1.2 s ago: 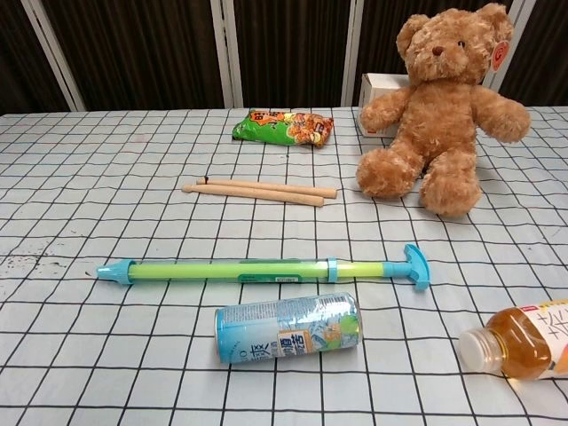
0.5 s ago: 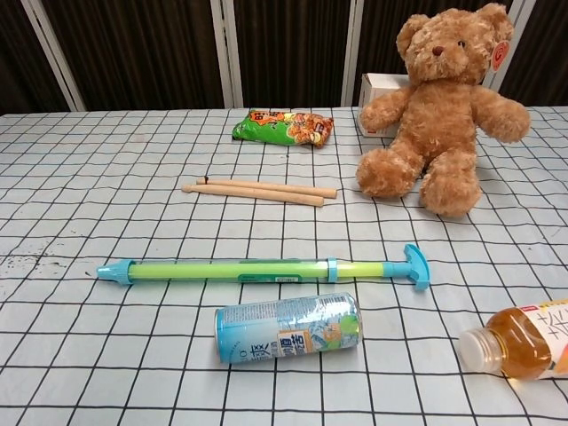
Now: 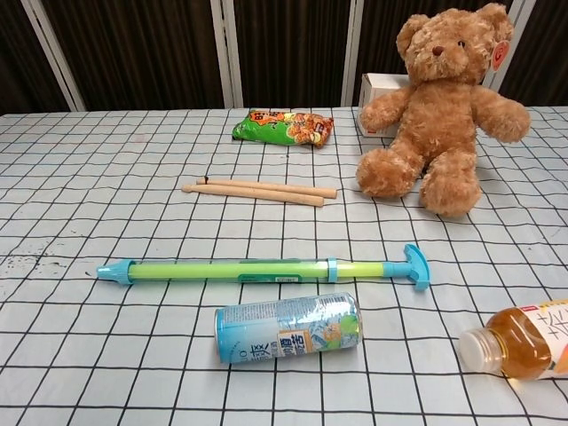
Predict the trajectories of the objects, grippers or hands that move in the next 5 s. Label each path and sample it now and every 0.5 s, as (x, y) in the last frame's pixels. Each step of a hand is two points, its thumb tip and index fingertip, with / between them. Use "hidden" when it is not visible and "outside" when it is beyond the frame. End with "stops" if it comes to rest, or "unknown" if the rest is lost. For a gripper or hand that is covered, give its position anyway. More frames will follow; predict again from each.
black robot hand with orange thumb: outside (548, 179)/(543, 125) (514, 155)/(523, 111) (503, 136)/(514, 98) (504, 129)/(513, 97) (502, 126)/(511, 99) (499, 125)/(509, 103) (494, 126)/(504, 105) (497, 132)/(506, 108) (499, 134)/(507, 110) (499, 141)/(508, 110)

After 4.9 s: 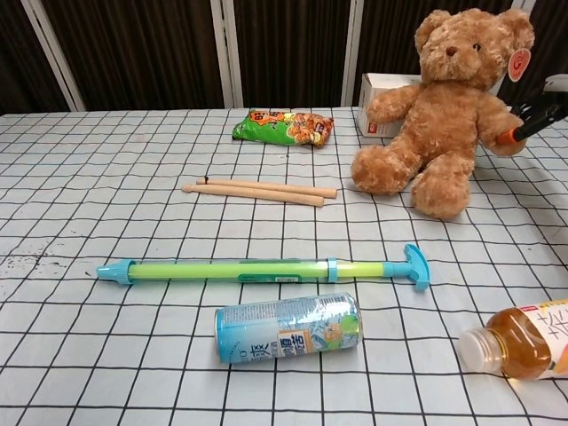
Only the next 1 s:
black robot hand with orange thumb: (498, 139)/(507, 113) (502, 148)/(515, 99) outside

